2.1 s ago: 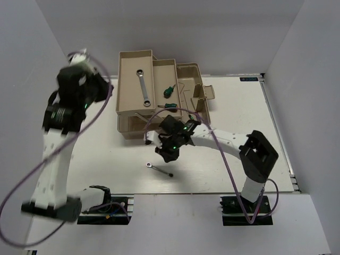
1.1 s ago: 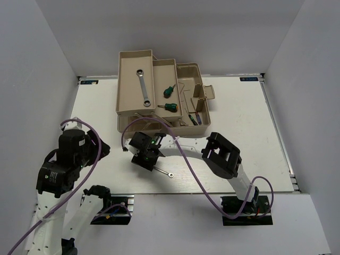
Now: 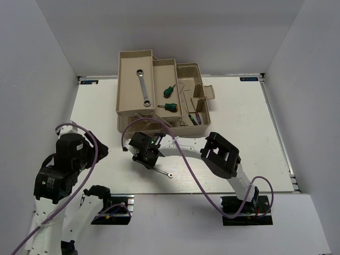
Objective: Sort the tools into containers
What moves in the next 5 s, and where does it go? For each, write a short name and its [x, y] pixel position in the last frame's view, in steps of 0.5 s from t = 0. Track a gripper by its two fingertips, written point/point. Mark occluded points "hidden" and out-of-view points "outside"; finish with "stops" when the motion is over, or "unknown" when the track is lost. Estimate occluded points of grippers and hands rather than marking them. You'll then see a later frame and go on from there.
small silver wrench: [160, 170] [160, 166] [147, 166] [147, 166] [147, 166] [147, 166] [147, 166] [148, 167] [156, 171] [157, 170] [156, 167]
robot's left gripper: [93, 155]/[106, 146] [107, 164]/[119, 155] [114, 161]/[125, 152] [110, 162]/[120, 153] [105, 165]/[117, 155] [105, 164]/[116, 155] [104, 163]/[115, 154] [103, 165]/[115, 155] [102, 165]/[114, 155] [103, 164]/[115, 154] [104, 162]/[116, 153]
robot's right gripper: [148, 167]/[150, 165] [152, 159]/[154, 156] [153, 149]/[153, 148] [144, 164]/[148, 157] [139, 162]/[145, 154] [139, 159]/[143, 153] [139, 158]/[142, 155] [139, 159]/[140, 156] [147, 165]/[148, 162] [146, 160]/[148, 157] [146, 157]/[147, 154]

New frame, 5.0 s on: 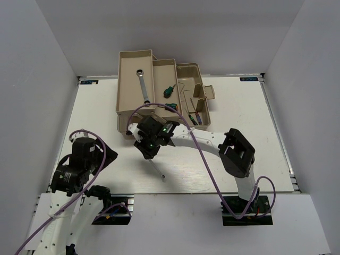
small silver wrench: [156, 167] [155, 164] [155, 162] [154, 157] [152, 147] [145, 129] [138, 106] [135, 97] stops
robot's left gripper: [104, 162]/[116, 153] [106, 162]/[117, 153] [110, 162]/[121, 154] [118, 161]/[128, 153] [128, 159]/[137, 152] [131, 156]/[140, 149] [130, 156]/[139, 149] [124, 150]/[134, 143] [115, 139]/[115, 139] [106, 158]/[115, 149] [107, 160]/[116, 151]
robot's right gripper: [146, 157]/[147, 154] [147, 154]/[148, 151] [147, 152]/[149, 149] [147, 145]/[149, 142] [147, 138]/[149, 135] [142, 122]/[144, 119] [136, 82]/[139, 80] [134, 85]/[143, 81] [154, 98]/[154, 98] [147, 149]/[141, 137] [135, 141]/[132, 130]

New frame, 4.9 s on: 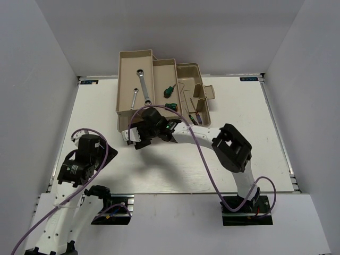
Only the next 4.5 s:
small silver wrench: [134, 99] [135, 99] [144, 94] [163, 100] [171, 103] [174, 103] [181, 104] [195, 108] [195, 109] [193, 110]
beige toolbox with translucent lid: [164, 97] [164, 96] [167, 94] [170, 97] [172, 98] [173, 97] [179, 96] [191, 96] [194, 99] [194, 100]
robot's left gripper: [106, 160]/[116, 151] [116, 158]/[118, 157] [132, 155]/[135, 152] [138, 145]/[141, 142] [138, 121]/[140, 117] [138, 107]/[140, 104] [143, 86]/[145, 83] [168, 78]/[171, 74] [144, 85]/[151, 80] [140, 112]/[148, 107]
robot's right gripper: [136, 142]/[133, 130] [134, 133]/[134, 133] [142, 126]/[142, 126] [151, 129]/[151, 129] [153, 133]/[153, 128] [174, 136]/[174, 132] [217, 107]/[217, 107] [233, 110]/[237, 109] [228, 117]/[233, 115] [220, 118]/[225, 116]

